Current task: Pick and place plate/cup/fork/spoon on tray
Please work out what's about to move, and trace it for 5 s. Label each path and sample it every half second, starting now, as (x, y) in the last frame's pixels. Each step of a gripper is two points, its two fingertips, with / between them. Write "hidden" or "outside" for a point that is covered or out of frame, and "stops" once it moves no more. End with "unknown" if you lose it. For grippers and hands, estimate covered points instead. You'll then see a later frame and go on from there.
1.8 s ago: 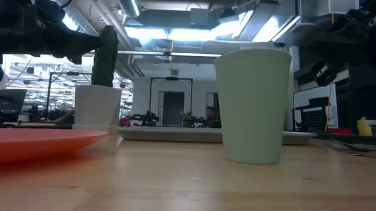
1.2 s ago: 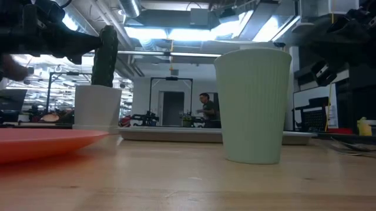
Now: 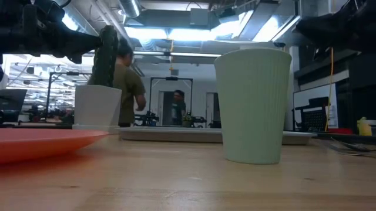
metal spoon: (357, 147) (357, 147) (357, 147) (357, 147) (357, 147) (357, 147) (357, 147) (357, 146) (356, 146) (356, 146) (328, 128)
left gripper: (100, 40)/(102, 43) (98, 21)/(100, 24) (95, 10)/(96, 13) (90, 6)/(92, 9) (92, 8)/(93, 11) (92, 8)/(93, 11) (93, 9)/(94, 12) (94, 10)/(95, 13) (95, 12)/(96, 15) stops
right gripper: (298, 23)/(295, 29) (310, 10)/(306, 14) (337, 26)/(327, 31) (374, 63)/(356, 67) (374, 105)/(354, 107) (373, 128)/(349, 128) (371, 137)/(347, 135) (371, 142)/(353, 139) (374, 145)/(365, 143) (375, 148)/(375, 147) (340, 127)/(333, 126)

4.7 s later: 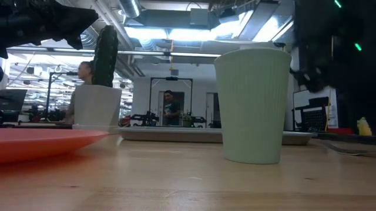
metal spoon: (351, 138) (307, 119) hidden hidden hidden hidden hidden hidden hidden hidden hidden
right gripper: (374, 137)/(365, 136) (310, 118)/(304, 118) (267, 123)/(262, 123) (263, 133)/(258, 133) (263, 134)/(258, 134) (263, 134)/(258, 134) (263, 134)/(258, 134) (264, 133)/(256, 133) (266, 132)/(256, 132) (266, 126)/(256, 126) (272, 108)/(261, 108)

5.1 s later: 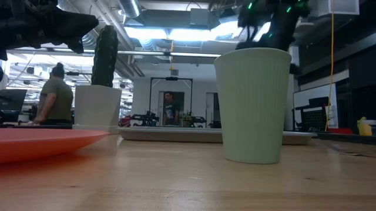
metal fork: (351, 151) (351, 151) (351, 151) (351, 151) (351, 151) (351, 151) (351, 151) (351, 151) (344, 113) hidden hidden
right gripper: (273, 104)/(262, 104) (303, 80)/(293, 83) (345, 91)/(329, 95) (370, 115)/(346, 115) (375, 132)/(363, 131) (375, 145)/(373, 143) (375, 152)/(375, 149) (375, 151)/(375, 150) (361, 114)/(351, 114) (315, 119)/(307, 119) (268, 124)/(263, 124)

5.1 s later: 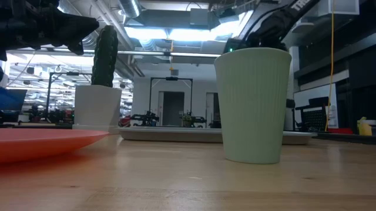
pale green ribbed cup: (253, 104) (253, 104) (253, 104) (253, 104) (253, 104) (253, 104) (253, 104) (253, 104) (243, 105) (211, 78) (185, 68)
right gripper: (258, 125)/(254, 125) (255, 130)/(249, 130) (250, 117)/(241, 117) (239, 84)/(229, 85) (227, 51)/(217, 53) (246, 50)/(232, 53) (263, 63)/(244, 66) (265, 77)/(257, 79) (256, 81)/(250, 82) (227, 64)/(222, 65) (197, 60)/(193, 60)

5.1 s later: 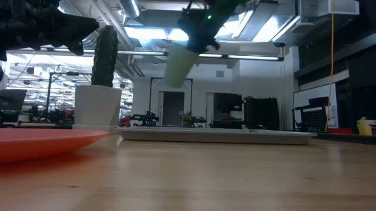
pale green ribbed cup: (179, 66) (197, 90) (221, 109) (223, 116) stops
right gripper: (191, 59)/(187, 59) (207, 85)/(203, 84) (230, 103)/(226, 103) (233, 110)/(227, 110) (233, 109)/(225, 108) (231, 92)/(224, 94) (245, 74)/(239, 77) (269, 58)/(263, 62) (294, 43)/(287, 47) (301, 41)/(294, 46) (303, 43)/(297, 48)

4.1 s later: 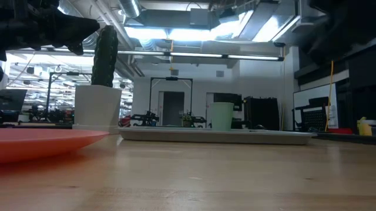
left gripper: (98, 23)/(99, 26) (98, 23)/(99, 26) (98, 23)/(99, 26) (98, 23)/(99, 26) (98, 23)/(99, 26) (98, 23)/(99, 26) (97, 21)/(98, 24) (104, 21)/(108, 26) (112, 14)/(117, 22) (113, 4)/(120, 10) (85, 47)/(93, 49)
right gripper: (299, 40)/(292, 45) (301, 42)/(295, 46) (304, 44)/(297, 48) (306, 46)/(300, 50) (308, 45)/(303, 49) (310, 44)/(306, 48) stops

